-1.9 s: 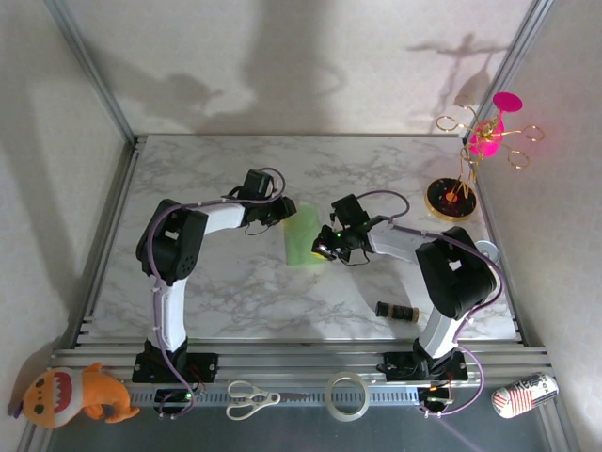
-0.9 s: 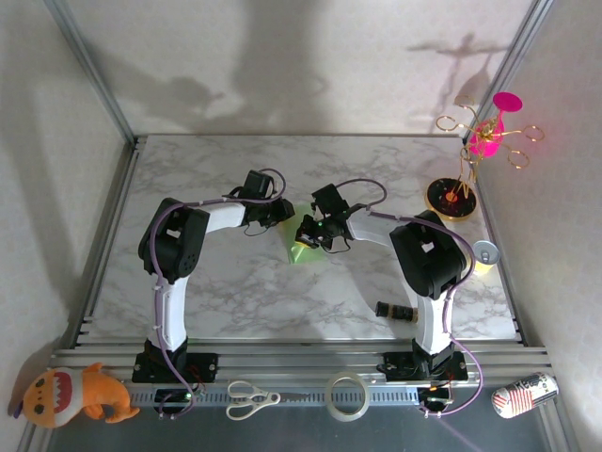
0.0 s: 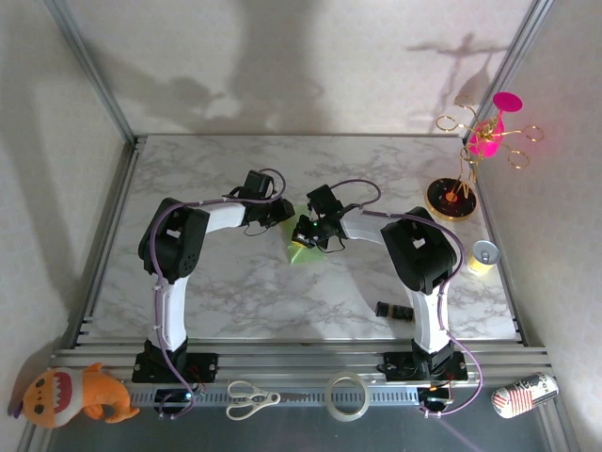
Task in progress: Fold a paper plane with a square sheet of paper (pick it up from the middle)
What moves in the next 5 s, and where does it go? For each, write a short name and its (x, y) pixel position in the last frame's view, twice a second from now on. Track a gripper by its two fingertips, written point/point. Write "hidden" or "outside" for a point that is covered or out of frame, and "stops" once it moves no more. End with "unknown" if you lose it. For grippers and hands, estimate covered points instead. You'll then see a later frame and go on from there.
robot's left gripper: (289, 217)/(293, 214) (289, 217)/(293, 214) (289, 217)/(293, 214) (289, 217)/(293, 214) (289, 217)/(293, 214) (287, 216)/(292, 213) (260, 199)/(267, 195) (274, 224)/(278, 221) (289, 232)/(289, 232) stops

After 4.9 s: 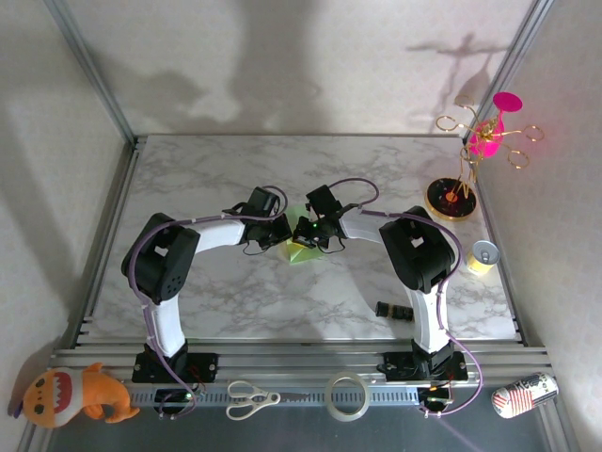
robot's left gripper: (289, 236)/(289, 236) (287, 238)/(287, 238) (288, 237)/(288, 237) (288, 236)/(288, 236) (298, 239)/(298, 239) (300, 248)/(300, 248) (299, 250)/(299, 250) (296, 252)/(297, 252) (286, 263)/(287, 263) (294, 248)/(295, 248) (294, 255)/(294, 255)
robot's right gripper: (295, 243)/(296, 243) (295, 239)/(296, 239) (303, 233)/(304, 233) (305, 238)/(306, 238) stops

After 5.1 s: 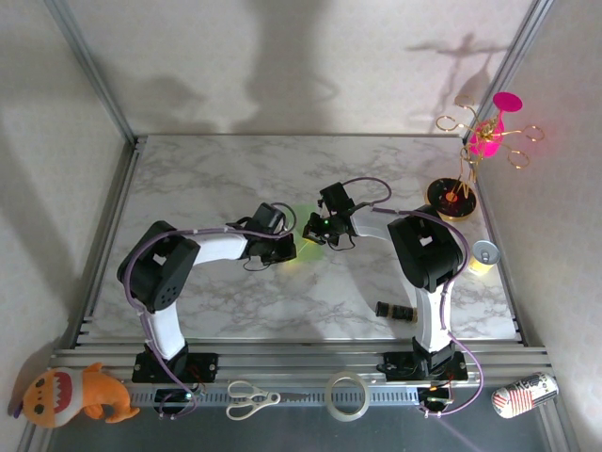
robot's left gripper: (293, 256)/(293, 255) (293, 255)/(293, 255) (292, 256)/(292, 256) (288, 261)/(289, 261) (289, 250)/(290, 250) (290, 259)/(290, 259) (289, 258)/(289, 258) (290, 257)/(290, 257) (295, 228)/(299, 227) (290, 232)/(291, 231) (288, 235)/(289, 235)
robot's right gripper: (306, 239)/(306, 239) (301, 235)/(301, 235) (297, 247)/(298, 247) (298, 248)/(298, 248) (297, 248)/(298, 248) (297, 247)/(298, 247) (305, 240)/(305, 240) (329, 222)/(329, 222) (326, 226)/(333, 231) (315, 232)/(321, 237) (308, 232)/(314, 237)

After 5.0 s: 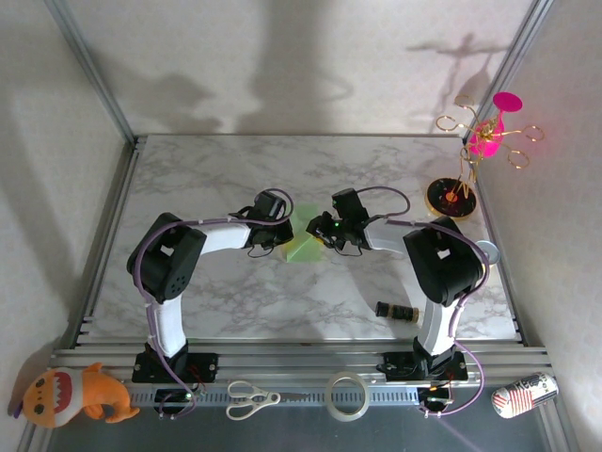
green paper sheet: (302, 233) (302, 233) (304, 230) (301, 216) (292, 199) (289, 197) (284, 193) (248, 191) (260, 205) (272, 219) (270, 219)
robot's left gripper: (288, 235)/(289, 235) (288, 235)/(289, 235) (285, 233)/(288, 231) (249, 221)/(263, 207) (278, 217)/(286, 203) (285, 214)/(288, 207) (283, 209)/(283, 209) (254, 203)/(254, 203) (242, 216)/(242, 216) (272, 228)/(286, 227) (226, 213)/(244, 200)
robot's right gripper: (308, 232)/(314, 237) (306, 234)/(311, 238) (302, 238)/(303, 238) (302, 211)/(303, 212) (296, 201)/(296, 201) (296, 200)/(296, 201) (300, 199)/(305, 204) (331, 190)/(347, 200) (342, 195)/(360, 206) (342, 197)/(360, 208) (289, 217)/(303, 221)

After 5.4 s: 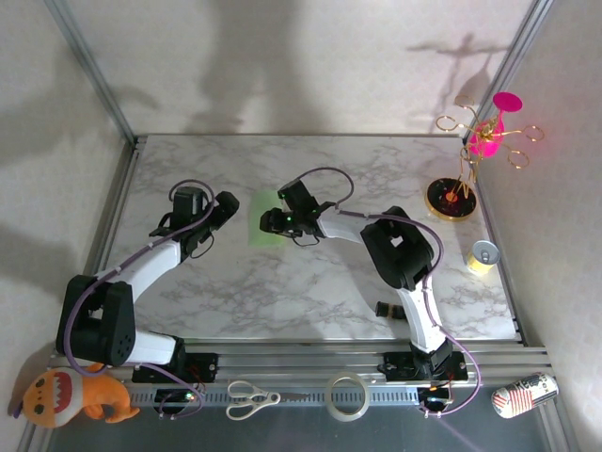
green paper sheet: (268, 218) (291, 233) (298, 239) stops
robot's left gripper: (211, 223)/(232, 202) (223, 227)/(243, 207) (253, 243)/(273, 225) (271, 258)/(286, 244) (279, 265)/(286, 257) (283, 265)/(289, 260) (289, 254)/(294, 250) (286, 249)/(288, 247) (289, 245)/(289, 245) stops
robot's right gripper: (263, 227)/(275, 229) (288, 245)/(300, 247) (297, 230)/(308, 232) (300, 240)/(310, 243) (301, 240)/(310, 243) (301, 240)/(310, 243) (301, 240)/(310, 243) (301, 240)/(310, 243) (301, 225)/(318, 223) (294, 257)/(308, 242) (290, 265)/(303, 245)

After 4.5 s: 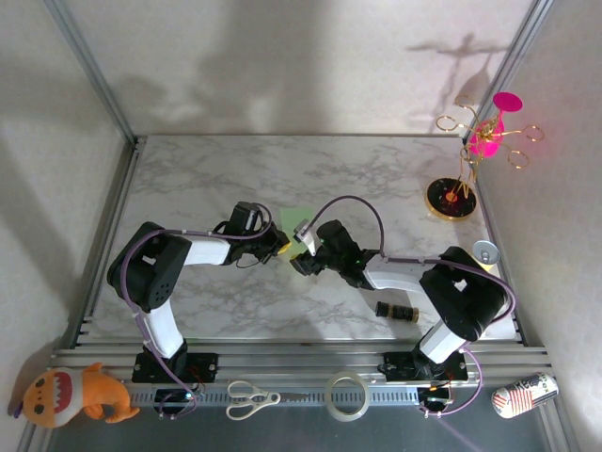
robot's left gripper: (289, 243)/(289, 243) (289, 244)/(289, 244) (289, 245)/(289, 245) (283, 246)/(286, 241) (274, 220)/(278, 217) (287, 232)/(289, 230) stops
robot's right gripper: (294, 257)/(308, 242) (290, 265)/(303, 245) (291, 260)/(300, 245) (292, 256)/(294, 253) (290, 265)/(291, 265) (292, 263)/(292, 263) (295, 251)/(296, 250) (299, 251)/(300, 250) stops

